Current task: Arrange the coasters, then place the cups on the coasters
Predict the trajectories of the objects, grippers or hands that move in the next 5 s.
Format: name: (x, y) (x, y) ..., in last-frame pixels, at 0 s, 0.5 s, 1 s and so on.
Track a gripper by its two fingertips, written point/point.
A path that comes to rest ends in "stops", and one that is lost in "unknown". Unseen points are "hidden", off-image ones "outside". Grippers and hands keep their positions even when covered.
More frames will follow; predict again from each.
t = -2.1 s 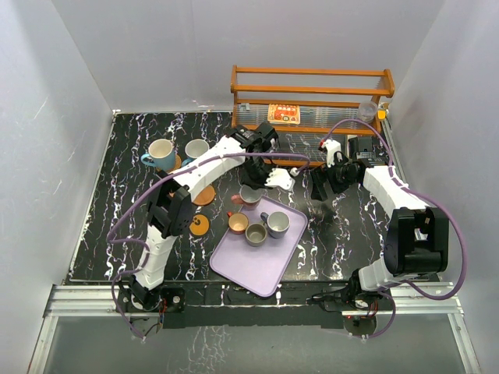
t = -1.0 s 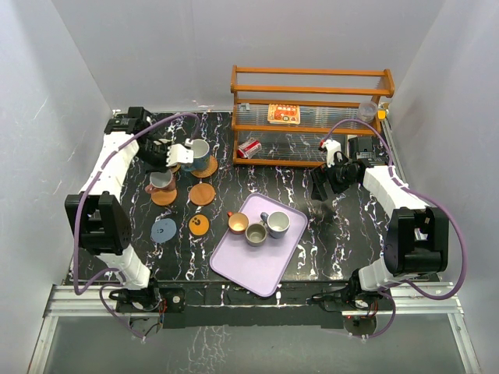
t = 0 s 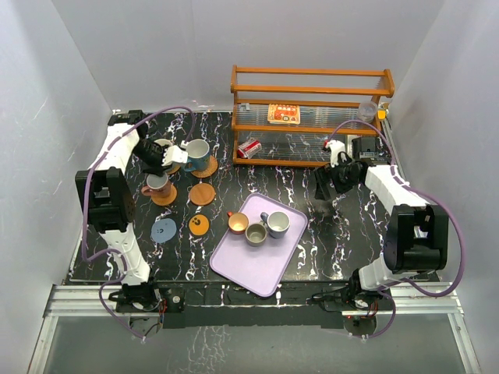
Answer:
robot's left gripper: (163, 175)/(163, 176) (163, 176)/(163, 178) (163, 177)/(162, 179) (163, 178)/(162, 180) (162, 178)/(162, 180) (160, 168)/(159, 177) (156, 139)/(162, 166) (169, 139)/(188, 156) (201, 164)/(218, 180) (257, 180)/(263, 201) (283, 205)/(282, 224)
robot's right gripper: (316, 197)/(336, 186) (316, 197)/(337, 188) (316, 197)/(337, 188) (316, 197)/(337, 188) (316, 197)/(337, 188) (316, 197)/(336, 188) (315, 198)/(335, 188) (315, 188)/(336, 177) (312, 189)/(330, 175) (312, 200)/(331, 188) (315, 196)/(336, 185)

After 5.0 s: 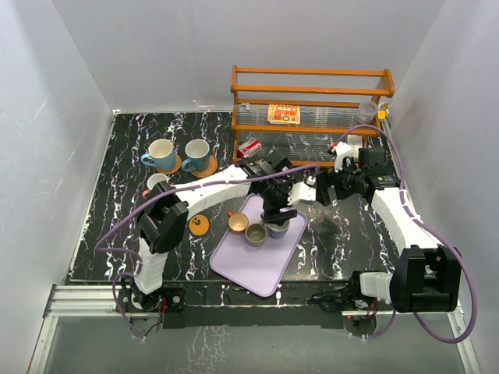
gray-blue mug: (277, 224) (277, 224) (280, 225) (273, 210) (241, 180) (205, 178) (197, 181) (196, 183) (196, 187) stops
robot's left gripper: (283, 207)/(282, 225) (287, 215)/(286, 222) (287, 217)/(286, 219) (285, 205)/(285, 207) (244, 169)/(244, 172) (204, 169)/(205, 170) (193, 173)/(195, 175) (193, 176)/(195, 178) (193, 179)/(195, 181) (193, 178)/(195, 181) (196, 162)/(207, 174)

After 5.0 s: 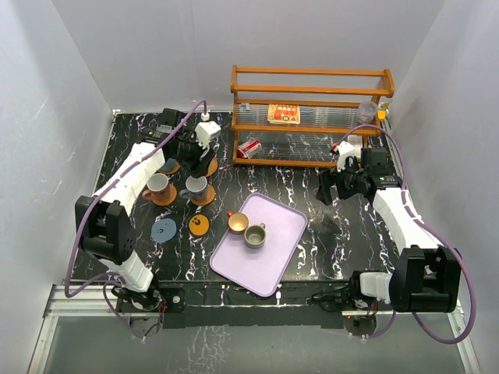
small orange cup: (238, 223) (238, 223) (238, 223) (238, 223) (238, 223) (236, 224) (222, 217) (195, 209) (169, 215) (158, 220) (157, 224)
robot's left gripper: (197, 162)/(208, 174) (242, 188)/(242, 210) (248, 204)/(242, 222) (248, 213)/(244, 222) (247, 219)/(245, 222) (241, 219)/(241, 220) (229, 208)/(228, 210) (197, 201)/(197, 203) (165, 206)/(166, 208) (156, 213)/(157, 215) (155, 218)/(156, 219)

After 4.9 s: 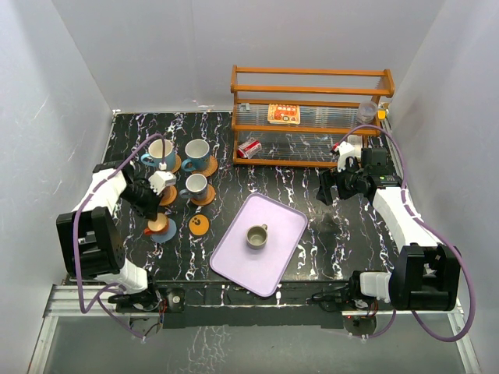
robot's left gripper: (155, 218)/(156, 219) (154, 218)/(155, 220) (153, 220)/(155, 222) (152, 220)/(154, 222) (150, 218)/(155, 223) (144, 196)/(154, 208) (177, 180)/(184, 195) (229, 189)/(229, 206) (266, 219)/(258, 234) (268, 232)/(258, 244) (266, 236)/(259, 243)

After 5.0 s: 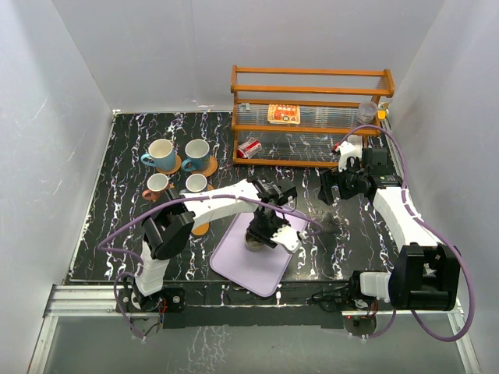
small olive-gray cup: (254, 239) (247, 245) (242, 245) (242, 245) (242, 245) (241, 246) (225, 232) (210, 218) (197, 219) (198, 219) (195, 222)
robot's left gripper: (265, 236)/(259, 243) (251, 238)/(246, 246) (241, 233)/(237, 244) (251, 228)/(246, 240) (250, 235)/(246, 243) (251, 240)/(249, 243) (249, 234)/(248, 236) (218, 204)/(218, 206) (197, 208)/(197, 210) (198, 208)/(198, 210) (194, 213)/(194, 214)

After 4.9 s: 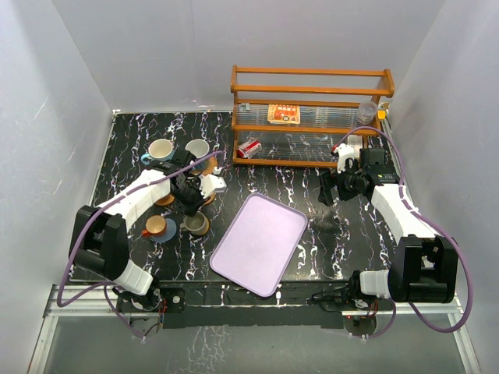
robot's left gripper: (193, 214)/(194, 215) (193, 212)/(193, 213) (193, 211)/(193, 213) (193, 211)/(193, 212) (192, 214)/(193, 216) (193, 213)/(194, 215) (194, 214)/(194, 216) (192, 212)/(194, 217) (189, 200)/(194, 210) (166, 178)/(177, 190) (133, 165)/(162, 175)
robot's right gripper: (320, 198)/(342, 188) (320, 198)/(342, 188) (320, 199)/(342, 188) (320, 199)/(342, 189) (320, 199)/(343, 189) (321, 199)/(343, 189) (321, 199)/(343, 189) (321, 199)/(343, 189) (321, 198)/(344, 188) (323, 197)/(347, 187) (327, 191)/(352, 182)

